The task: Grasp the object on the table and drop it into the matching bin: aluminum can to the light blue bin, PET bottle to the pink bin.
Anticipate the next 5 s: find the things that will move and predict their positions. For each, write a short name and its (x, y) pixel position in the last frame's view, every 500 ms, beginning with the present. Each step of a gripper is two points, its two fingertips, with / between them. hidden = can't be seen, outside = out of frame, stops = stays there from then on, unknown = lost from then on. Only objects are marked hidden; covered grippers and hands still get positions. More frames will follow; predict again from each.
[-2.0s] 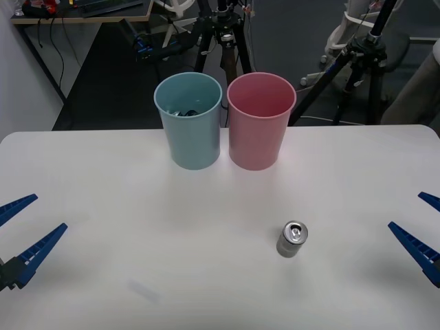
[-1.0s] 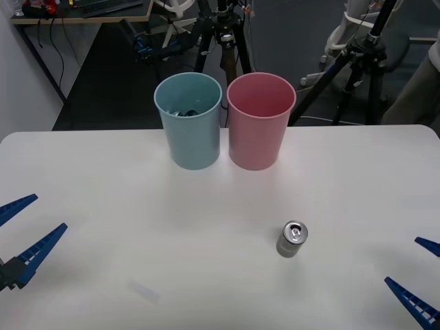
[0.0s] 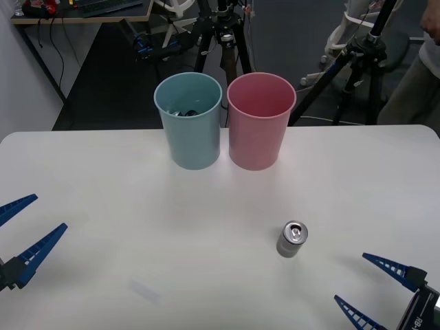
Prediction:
silver aluminum can: (292, 239) (292, 239) (292, 239) (292, 239) (292, 239) (292, 239) (293, 239) (293, 231) (292, 222) (297, 196) (290, 156)
robot's right gripper: (338, 296)/(364, 258) (313, 275)/(340, 241) (291, 266)/(319, 235) (278, 255)/(306, 226) (269, 245)/(299, 218) (265, 241)/(295, 215) (275, 235)/(289, 223) (281, 229)/(283, 228) (280, 219)/(282, 217) (284, 188)/(286, 186) (283, 147)/(286, 145)

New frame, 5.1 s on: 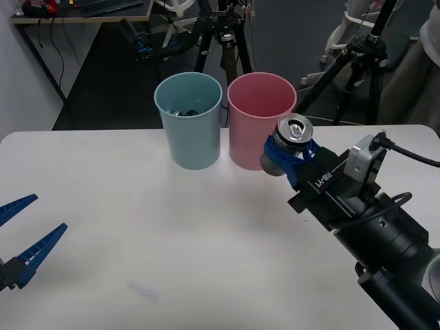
silver aluminum can: (286, 145) (242, 102) (218, 81) (196, 63) (189, 63) (194, 109) (196, 125) stops
robot's right gripper: (274, 133)/(277, 132) (232, 92)/(235, 91) (203, 60)/(206, 59) (187, 52)/(189, 52) (178, 55)/(186, 52) (157, 62)/(198, 49) (161, 62)/(202, 48) (201, 107)/(241, 86) (265, 169)/(300, 142) (336, 218)/(367, 185) (377, 242)/(404, 208)

